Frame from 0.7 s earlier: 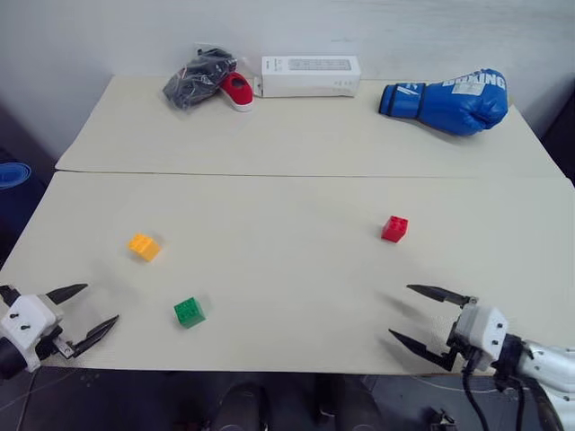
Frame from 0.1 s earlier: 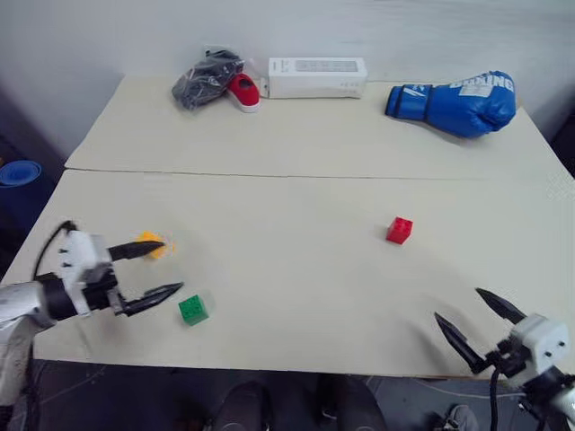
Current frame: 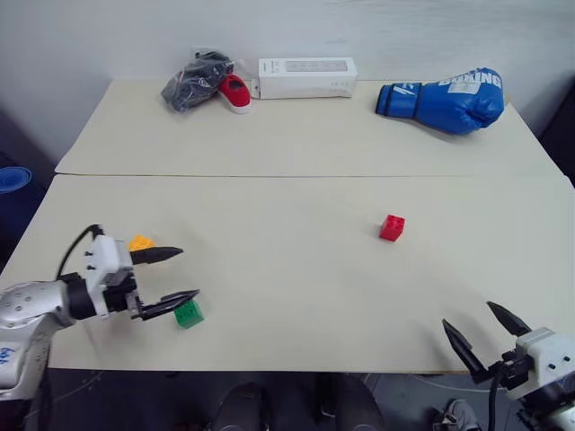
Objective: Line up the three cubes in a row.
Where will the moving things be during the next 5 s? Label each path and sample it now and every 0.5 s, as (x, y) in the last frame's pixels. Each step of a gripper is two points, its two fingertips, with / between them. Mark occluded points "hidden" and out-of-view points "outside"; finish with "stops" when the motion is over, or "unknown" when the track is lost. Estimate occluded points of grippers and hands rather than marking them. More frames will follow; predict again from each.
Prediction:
red cube brick: (392, 228) (391, 227) (389, 225) (373, 241) (343, 277) (339, 272) (343, 272) (348, 273) stops
green cube brick: (189, 313) (187, 313) (185, 314) (183, 315) (183, 315) (184, 315) (188, 313) (196, 305) (202, 296) (252, 275) (291, 268)
left gripper: (184, 251)/(199, 291) (200, 241)/(214, 282) (212, 235)/(227, 276) (213, 242)/(228, 283) (214, 247)/(228, 289) (165, 263)/(185, 298) (105, 290)/(133, 320) (147, 297)/(165, 327) (199, 293)/(206, 309) (251, 269)/(253, 286) (288, 259)/(285, 280)
right gripper: (487, 302)/(442, 319) (447, 257)/(404, 265) (410, 220)/(374, 222) (379, 234)/(364, 244) (341, 265)/(341, 287) (345, 254)/(346, 286) (359, 254)/(360, 306) (359, 268)/(362, 324) (361, 269)/(362, 324) (378, 264)/(370, 317) (386, 260)/(372, 310)

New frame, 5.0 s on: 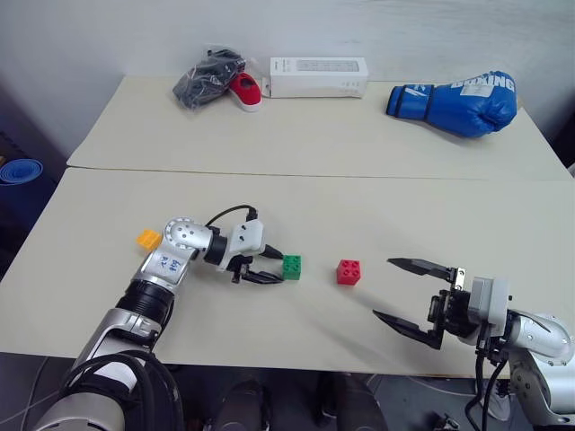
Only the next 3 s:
yellow cube brick: (151, 243) (151, 243) (151, 243) (147, 245) (155, 251) (200, 259) (227, 263)
left gripper: (288, 259)/(285, 280) (142, 271)/(169, 289) (73, 262)/(114, 277) (115, 239)/(147, 252) (154, 244)/(171, 255) (203, 250)/(211, 267) (233, 252)/(235, 275)
right gripper: (386, 260)/(372, 310) (370, 244)/(355, 295) (356, 233)/(339, 284) (351, 237)/(334, 287) (363, 249)/(345, 296) (376, 248)/(357, 295) (385, 248)/(365, 296)

